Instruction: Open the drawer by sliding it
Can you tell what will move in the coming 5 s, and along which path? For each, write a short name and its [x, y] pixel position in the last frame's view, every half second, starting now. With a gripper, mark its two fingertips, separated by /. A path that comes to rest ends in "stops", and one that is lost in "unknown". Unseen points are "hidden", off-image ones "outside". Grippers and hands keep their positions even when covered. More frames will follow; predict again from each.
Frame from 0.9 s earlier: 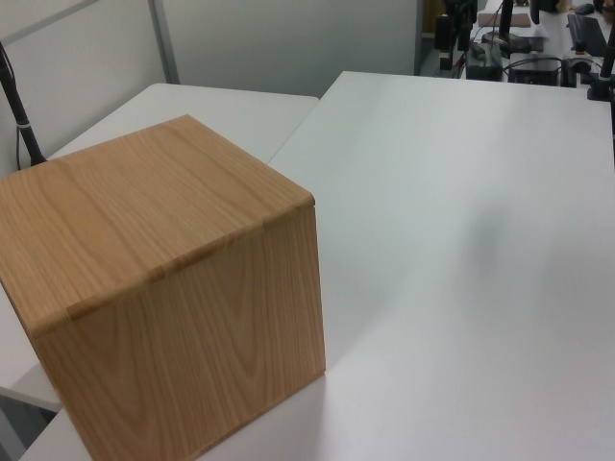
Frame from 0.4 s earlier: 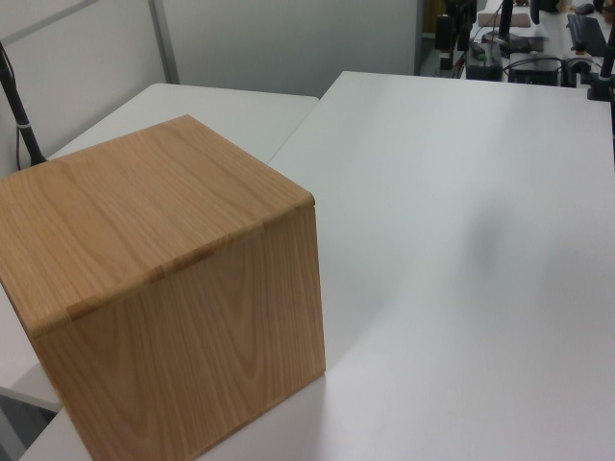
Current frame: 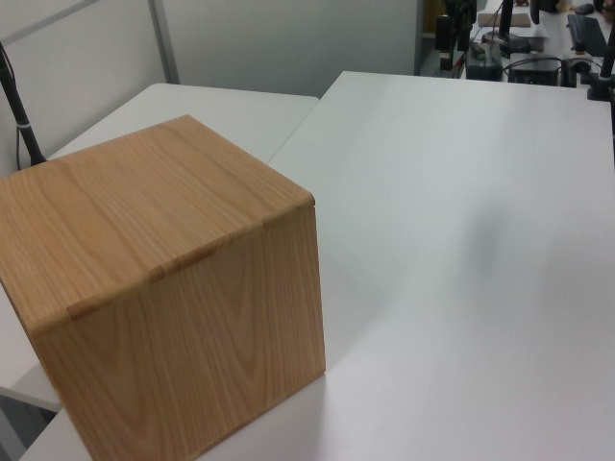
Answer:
gripper: [462, 53]/[446, 71] [460, 56]/[445, 73] [442, 77]/[423, 89] [402, 101]/[374, 103] [352, 136]/[320, 128] [313, 169]/[282, 161] [284, 170]/[257, 160] [279, 190]/[256, 182] [264, 191]/[258, 189] [264, 191]/[257, 188] [276, 180]/[270, 178]

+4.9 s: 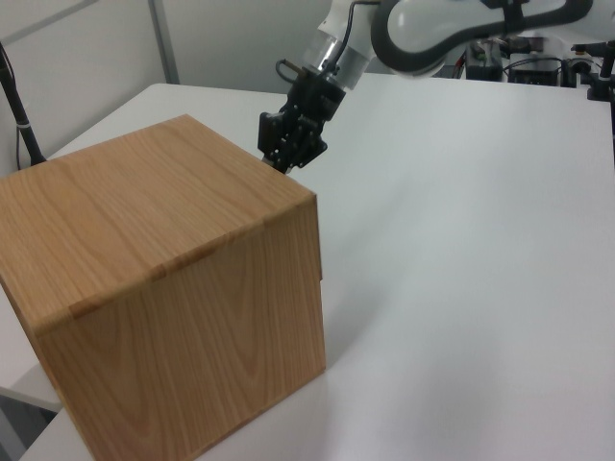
wooden drawer: [216, 219] [264, 188] [308, 163] [330, 156] stops
gripper: [269, 185]/[263, 183] [302, 154]/[297, 152] [340, 138]/[335, 136] [370, 127]/[366, 126] [383, 102]/[369, 96] [424, 74]/[401, 67] [464, 52]/[450, 68] [469, 45]/[455, 62] stops

